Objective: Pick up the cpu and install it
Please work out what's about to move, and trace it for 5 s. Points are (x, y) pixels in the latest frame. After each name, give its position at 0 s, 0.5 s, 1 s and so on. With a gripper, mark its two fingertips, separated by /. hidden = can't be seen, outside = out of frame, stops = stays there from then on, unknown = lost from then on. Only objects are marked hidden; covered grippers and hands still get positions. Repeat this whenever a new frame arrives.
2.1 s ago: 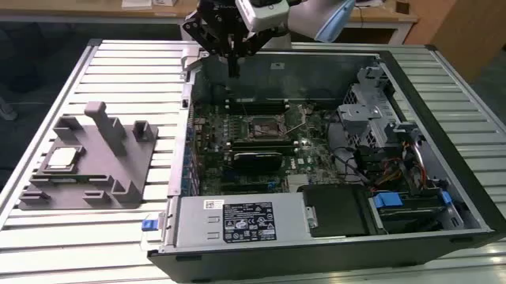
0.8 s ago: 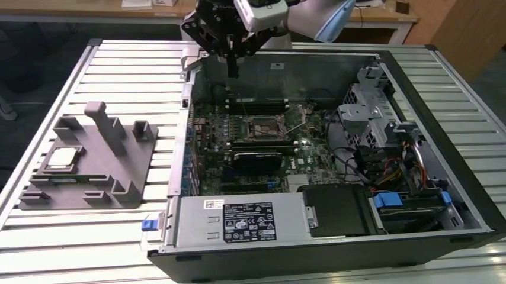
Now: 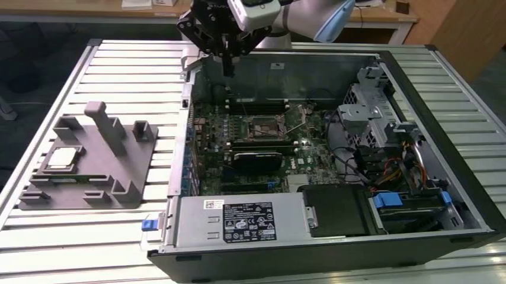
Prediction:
gripper: (228, 73)/(228, 73) (226, 73)/(226, 73) (224, 73)/(224, 73) (222, 72)/(221, 72) (219, 72)/(218, 72) (215, 72)/(214, 72) (209, 72)/(209, 72) (203, 73)/(202, 73) (195, 73)/(195, 73) (188, 73)/(187, 73) (182, 73)/(181, 73)

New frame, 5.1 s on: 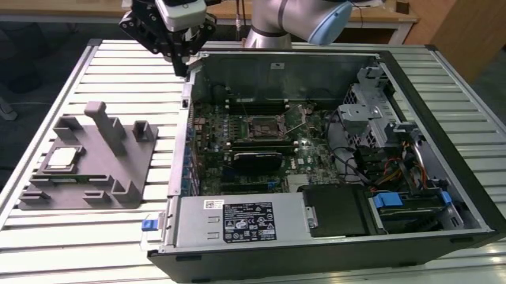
gripper: (181, 73)/(181, 73) (177, 73)/(177, 73) (175, 73)/(174, 73) (172, 73)/(172, 73) (168, 73)/(168, 73) (165, 73)/(165, 73) (162, 73)/(161, 73) (159, 73)/(159, 73) (156, 73)/(156, 73) (154, 73)/(153, 73) (152, 73)/(151, 73)

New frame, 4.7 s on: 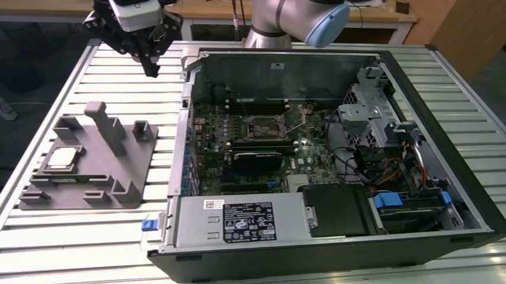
gripper: (153, 73)/(153, 73) (151, 73)/(150, 73) (148, 73)/(148, 73) (146, 73)/(145, 73) (145, 73)/(144, 73) (144, 73)/(143, 73) (140, 74)/(140, 74) (134, 74)/(134, 74) (128, 74)/(127, 74) (121, 75)/(121, 75) (115, 75)/(115, 75)

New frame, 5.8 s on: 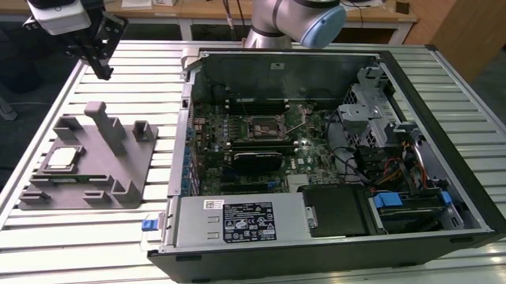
gripper: (106, 75)/(105, 75) (99, 76)/(98, 76) (92, 76)/(92, 76) (85, 76)/(84, 76) (78, 76)/(78, 76) (72, 77)/(72, 77) (66, 77)/(66, 77) (61, 77)/(61, 77) (57, 77)/(56, 77) (52, 77)/(51, 77) (48, 79)/(48, 79)

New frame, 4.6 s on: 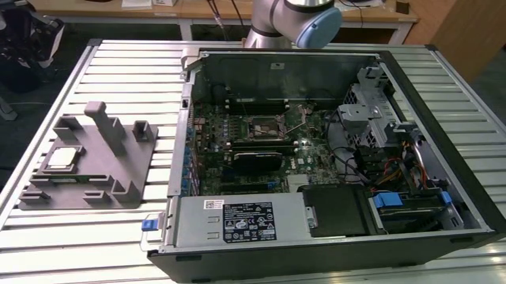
gripper: (50, 77)/(50, 77) (48, 80)/(48, 80) (48, 85)/(47, 85) (48, 92)/(48, 92) (48, 96)/(48, 96) (47, 101)/(47, 101) (46, 105)/(46, 105) (46, 109)/(46, 109) (46, 113)/(45, 113) stops

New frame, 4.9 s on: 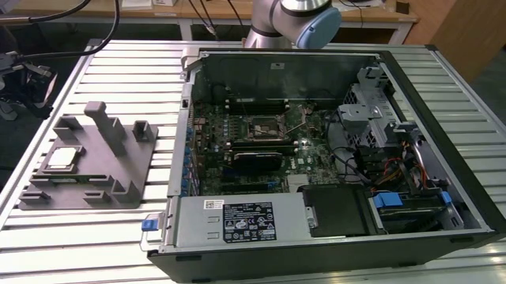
gripper: (46, 114)/(46, 114) (47, 115)/(47, 115) (48, 117)/(48, 117) (49, 119)/(49, 119) (50, 121)/(50, 121) (52, 123)/(51, 123) (53, 125)/(53, 125) (55, 127)/(54, 127) (56, 129)/(56, 129) (57, 130)/(57, 130) (58, 132)/(58, 132)

